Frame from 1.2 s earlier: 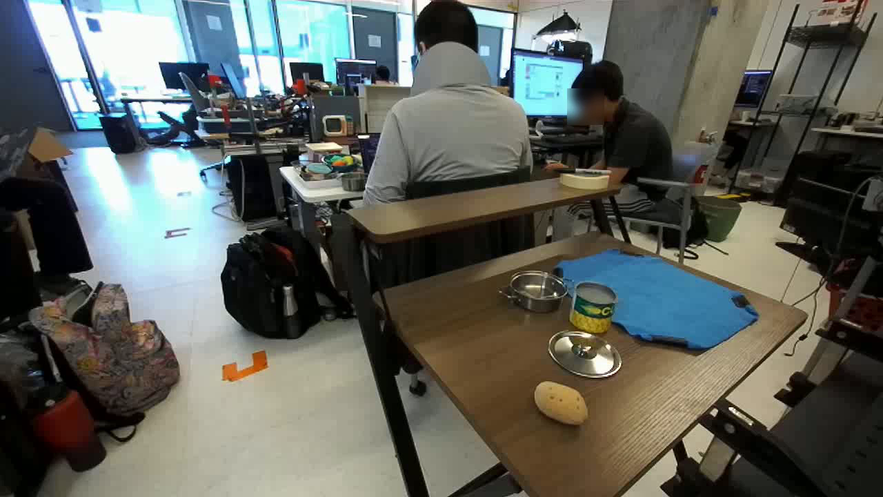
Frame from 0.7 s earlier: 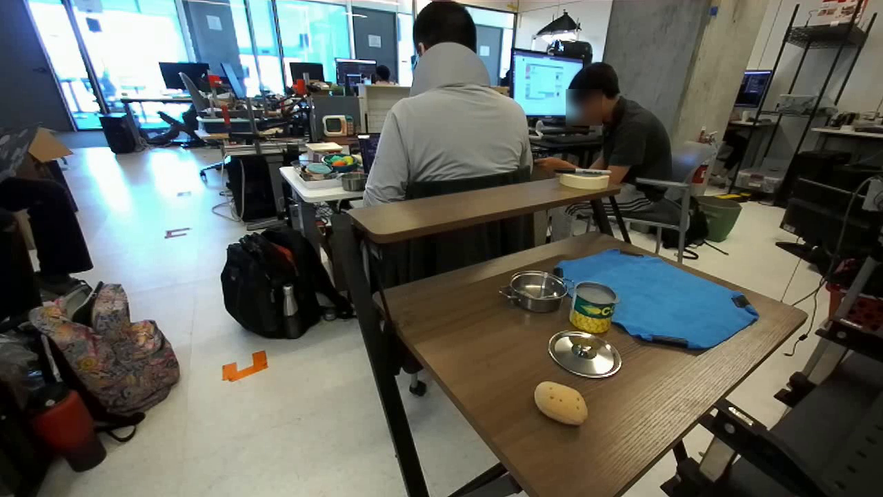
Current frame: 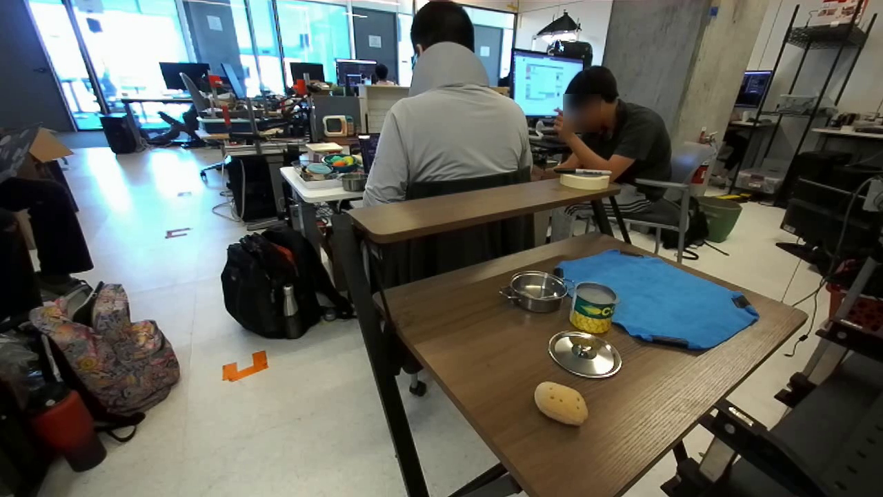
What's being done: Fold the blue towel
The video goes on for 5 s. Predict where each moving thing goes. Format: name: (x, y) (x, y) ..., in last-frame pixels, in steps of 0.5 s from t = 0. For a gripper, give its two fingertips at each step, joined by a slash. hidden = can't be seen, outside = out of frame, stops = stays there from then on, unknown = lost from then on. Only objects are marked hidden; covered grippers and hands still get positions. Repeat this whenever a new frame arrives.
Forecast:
gripper: outside (849, 15)/outside (720, 103)/(646, 76) (652, 181)/(592, 166) (626, 214)/(575, 203) (623, 222)/(573, 213) (623, 237)/(574, 228) (611, 263)/(564, 254) (592, 267)/(547, 257) (576, 278)/(547, 271) (561, 275)/(557, 275)

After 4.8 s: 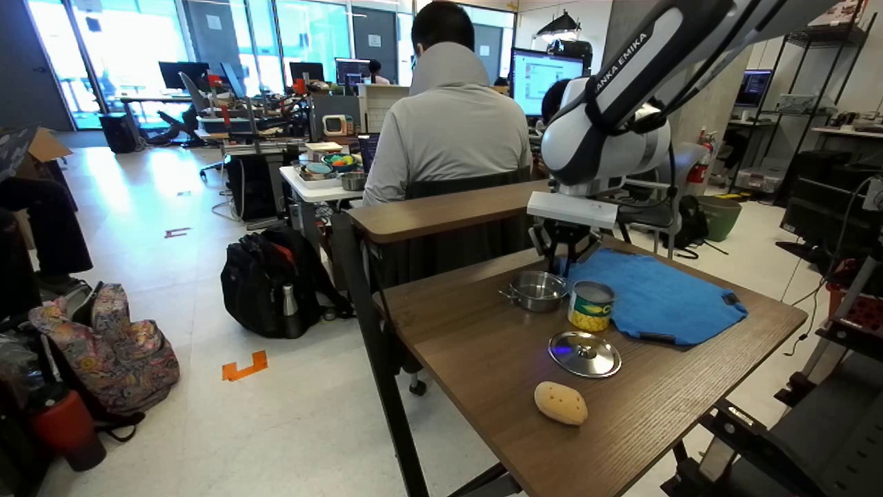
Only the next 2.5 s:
blue towel: (651, 295) (647, 294) (654, 295) (661, 296) (665, 298) (669, 299)
gripper: (566, 276)/(552, 273) (562, 274)/(560, 274) (583, 260)/(582, 260) (624, 255)/(622, 255) (664, 268)/(662, 267) (673, 289)/(670, 288)

